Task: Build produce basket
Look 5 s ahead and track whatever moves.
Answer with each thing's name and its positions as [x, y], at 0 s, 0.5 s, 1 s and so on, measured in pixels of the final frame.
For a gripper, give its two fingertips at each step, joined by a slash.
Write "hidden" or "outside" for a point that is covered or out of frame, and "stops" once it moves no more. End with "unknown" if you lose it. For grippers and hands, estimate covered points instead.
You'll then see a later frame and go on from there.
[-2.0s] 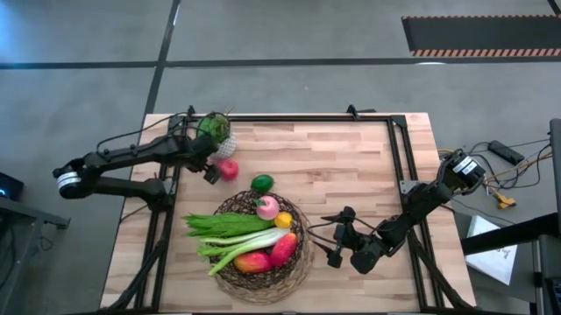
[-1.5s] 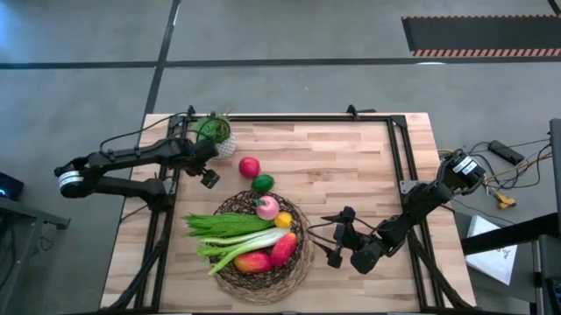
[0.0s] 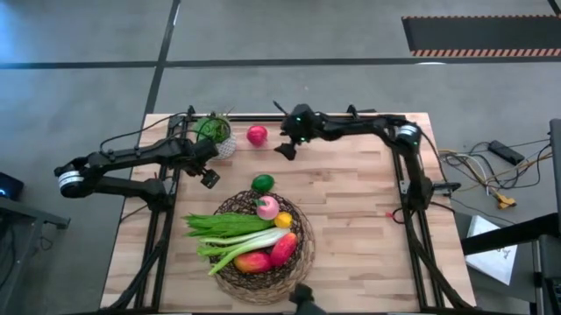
round red fruit: [257, 135] [247, 146] [242, 153] [244, 150] [244, 149] [245, 147] [254, 156] [263, 209] [266, 249] [261, 254] [261, 253]
robot's right gripper: [275, 147]/[280, 132] [261, 139]/[265, 129] [254, 151]/[255, 140] [247, 154]/[249, 137] [243, 155]/[246, 139] [243, 153]/[246, 139] [252, 161]/[255, 145] [268, 232]/[266, 216] [265, 259]/[263, 241] [263, 263]/[260, 243] [273, 246]/[273, 220]

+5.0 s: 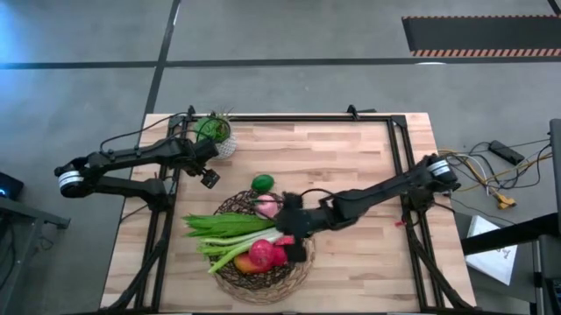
round red fruit: [261, 253] [257, 255] [251, 259] [248, 262] [248, 262] [248, 262] [248, 262] [248, 262] [248, 261] [252, 274] [252, 277]
green lime: [262, 184] [262, 184] [262, 184] [262, 184] [262, 184] [276, 178] [302, 181] [288, 215] [256, 229] [246, 234] [249, 235]
dark wicker basket: [257, 240] [252, 241] [246, 245] stops
pink peach: [266, 207] [261, 209] [255, 212] [252, 214] stops
red-orange mango: [252, 262] [248, 264] [242, 269] stops
red mango: [283, 249] [279, 250] [274, 254] stops
green onions: [243, 244] [238, 246] [232, 251] [229, 254] stops
green vegetable bunch: [228, 225] [223, 227] [216, 231] [212, 234] stops
robot's right gripper: [273, 246]/[273, 220] [291, 188]/[299, 168] [267, 203]/[271, 183] [271, 190]/[269, 169] [261, 192]/[256, 174] [266, 185]/[265, 172] [298, 182]/[302, 169] [291, 226]/[291, 207] [250, 237]/[250, 218] [245, 247]/[242, 223] [263, 245]/[262, 220]

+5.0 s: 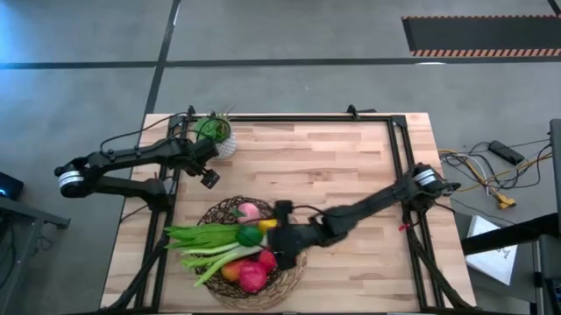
round red fruit: [252, 277] [252, 277] [253, 276] [262, 267] [284, 242] [286, 239] [288, 237] [283, 238] stops
green lime: [249, 235] [249, 235] [249, 235] [252, 227] [263, 209] stops
dark wicker basket: [243, 247] [243, 247] [243, 246] [247, 240] [259, 223] [261, 220] stops
tan woven mat: [254, 256] [254, 256] [253, 255] [258, 247] [275, 228] [279, 225] stops
pink peach: [248, 214] [248, 214] [248, 213] [248, 207] [252, 193] [254, 189] stops
yellow lemon: [267, 226] [267, 226] [267, 225] [268, 216] [273, 195] stops
red-orange mango: [238, 270] [238, 270] [239, 269] [246, 262] [266, 244] [268, 242] [269, 240] [264, 240] stops
red mango: [271, 255] [271, 255] [271, 254] [275, 243] [288, 216] [290, 213] [291, 212] [288, 213] stops
green onions: [229, 254] [229, 254] [229, 253] [233, 249] [248, 235] [250, 231] [252, 229] [247, 229] stops
green vegetable bunch: [210, 235] [210, 235] [210, 235] [212, 234] [225, 227] [227, 223] [228, 221] [223, 221] stops
robot's right gripper: [263, 245]/[262, 220] [292, 268]/[292, 244] [290, 271]/[290, 262] [290, 235]/[290, 235] [308, 206]/[308, 206] [312, 204]/[312, 204] [338, 213]/[338, 213] [329, 220]/[329, 220] [329, 221]/[329, 221] [328, 220]/[328, 220] [323, 221]/[323, 221]

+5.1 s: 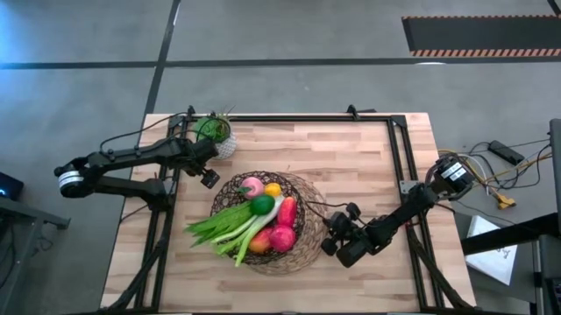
robot's right gripper: [323, 222]/[323, 222] [323, 222]/[323, 222] [323, 222]/[323, 222] [323, 222]/[323, 222] [323, 221]/[323, 221] [322, 218]/[322, 218] [321, 218]/[321, 218] [329, 215]/[329, 215] [347, 216]/[347, 216] [359, 206]/[359, 206] [358, 204]/[358, 204]

